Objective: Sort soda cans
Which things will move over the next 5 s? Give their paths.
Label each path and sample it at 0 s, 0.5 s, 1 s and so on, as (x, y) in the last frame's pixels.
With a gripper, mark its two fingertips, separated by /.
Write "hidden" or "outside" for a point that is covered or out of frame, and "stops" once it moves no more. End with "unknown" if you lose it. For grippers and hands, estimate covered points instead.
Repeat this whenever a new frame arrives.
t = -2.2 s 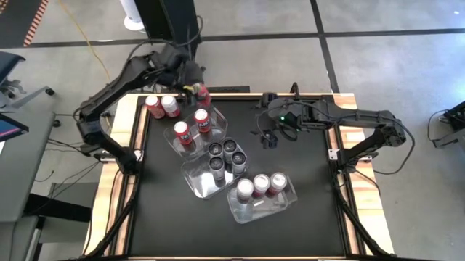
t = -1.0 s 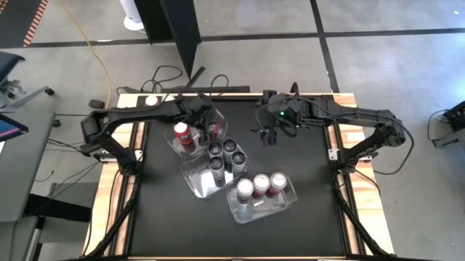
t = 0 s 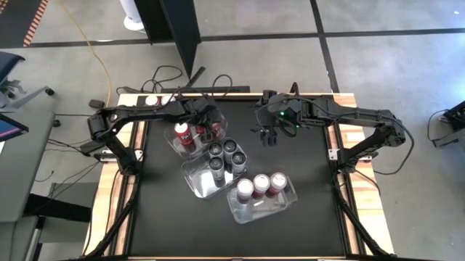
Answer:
pink soda can: (171, 106) (171, 106) (171, 106) (171, 106) (171, 106) (171, 106) (171, 106) (171, 106) (171, 106) (171, 104) (176, 95)
left gripper: (207, 138)/(220, 118) (192, 129)/(207, 113) (177, 120)/(194, 108) (161, 112)/(180, 102) (162, 112)/(181, 103) (164, 113)/(181, 103) (165, 114)/(182, 104) (167, 114)/(182, 106) (168, 114)/(182, 107) (168, 112)/(181, 105) (171, 105)/(185, 96)
right gripper: (250, 107)/(250, 130) (250, 107)/(250, 130) (250, 108)/(250, 131) (250, 108)/(251, 131) (250, 109)/(251, 132) (249, 110)/(251, 133) (249, 112)/(251, 135) (249, 115)/(251, 138) (249, 117)/(251, 140) (248, 117)/(251, 140) (251, 114)/(252, 137)

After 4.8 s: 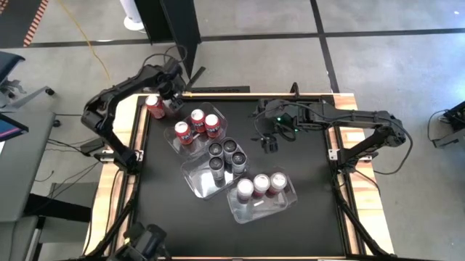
pink soda can: (171, 102) (182, 86) (204, 120) (226, 174) (243, 189) (251, 190) (254, 186) (256, 185) (256, 184) (257, 184) (244, 190)
pink soda can: (245, 191) (245, 191) (245, 191) (245, 191) (249, 191) (253, 188) (255, 186) (256, 185) stops
pink soda can: (260, 186) (260, 186) (260, 186) (260, 186) (262, 184) (268, 181) (272, 179) stops
pink soda can: (276, 184) (276, 184) (276, 184) (276, 184) (278, 188) (280, 192) stops
left gripper: (168, 109)/(182, 102) (177, 99)/(189, 86) (194, 132)/(204, 115) (215, 183)/(226, 167) (230, 199)/(239, 182) (239, 202)/(248, 185) (241, 200)/(249, 184) stops
right gripper: (248, 117)/(251, 139) (256, 109)/(255, 134) (269, 100)/(270, 128) (275, 101)/(276, 129) (274, 111)/(279, 138) (274, 115)/(280, 142) stops

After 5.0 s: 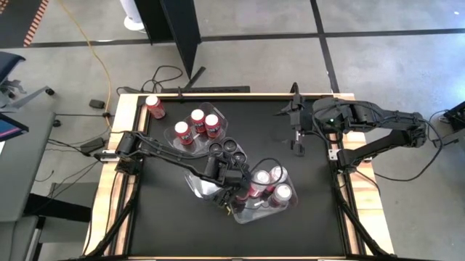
left gripper: (240, 203)/(251, 186) (240, 205)/(253, 188) (239, 208)/(254, 186) (238, 210)/(252, 184) (220, 205)/(234, 180) (173, 136)/(187, 114) (150, 99)/(170, 96) (151, 102)/(174, 99) stops
right gripper: (273, 115)/(280, 142) (273, 115)/(280, 142) (273, 115)/(280, 142) (273, 115)/(280, 142) (272, 115)/(279, 142) (264, 119)/(264, 143) (248, 124)/(248, 149) (240, 133)/(241, 156) (240, 140)/(244, 164) (239, 146)/(244, 169) (239, 146)/(244, 169)

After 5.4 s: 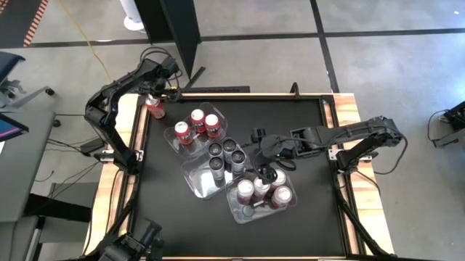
red soda can: (155, 107) (155, 107) (155, 107) (155, 107) (154, 108) (154, 110) (156, 113) (157, 115) (156, 120) stops
left gripper: (150, 103)/(174, 102) (150, 103)/(173, 102) (150, 103)/(173, 103) (149, 102)/(172, 104) (148, 102)/(171, 106) (147, 102)/(170, 107) (149, 105)/(168, 111) (150, 108)/(167, 114) (150, 114)/(166, 121) (152, 116)/(167, 124) (156, 115)/(170, 125)

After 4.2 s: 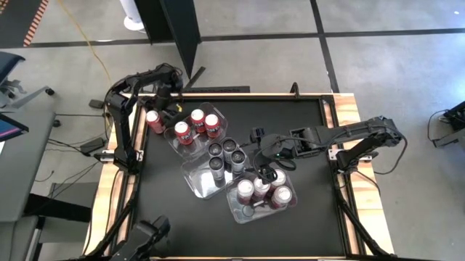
red soda can: (155, 122) (158, 121) (161, 120) (161, 117) (158, 114) (160, 117) (164, 123) (169, 130) (171, 132) stops
left gripper: (150, 117)/(166, 124) (154, 116)/(168, 125) (157, 114)/(171, 126) (158, 112)/(172, 124) (156, 108)/(169, 120) (157, 110)/(170, 124) (162, 117)/(171, 131) (167, 123)/(171, 139) stops
right gripper: (238, 146)/(243, 170) (238, 146)/(243, 170) (238, 146)/(243, 170) (238, 146)/(243, 170) (238, 146)/(243, 170) (235, 142)/(239, 166) (220, 137)/(221, 160) (198, 132)/(197, 155) (180, 128)/(178, 150) (177, 127)/(173, 146) (178, 127)/(176, 143)

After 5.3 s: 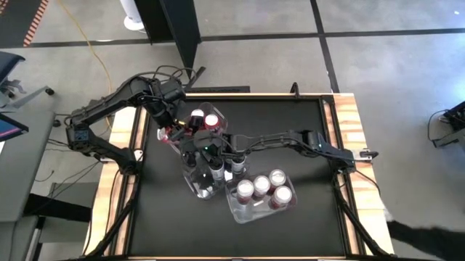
red soda can: (171, 133) (172, 133) (173, 133) (174, 133) (176, 130) (177, 127) (177, 127) (177, 128) (178, 129) (179, 127) (185, 125)
left gripper: (168, 125)/(173, 141) (165, 126)/(163, 141) (162, 126)/(153, 141) (159, 127)/(143, 141) (159, 122)/(157, 137) (163, 120)/(167, 137) (167, 121)/(171, 138) (170, 121)/(173, 138) (172, 122)/(174, 138) (174, 119)/(174, 135) (180, 117)/(178, 133)
right gripper: (179, 126)/(177, 141) (179, 126)/(178, 141) (180, 126)/(179, 141) (181, 125)/(179, 141) (184, 122)/(182, 138) (185, 120)/(182, 136) (185, 120)/(182, 136) (185, 121)/(182, 137) (185, 122)/(182, 139) (191, 121)/(188, 140) (206, 116)/(201, 139)

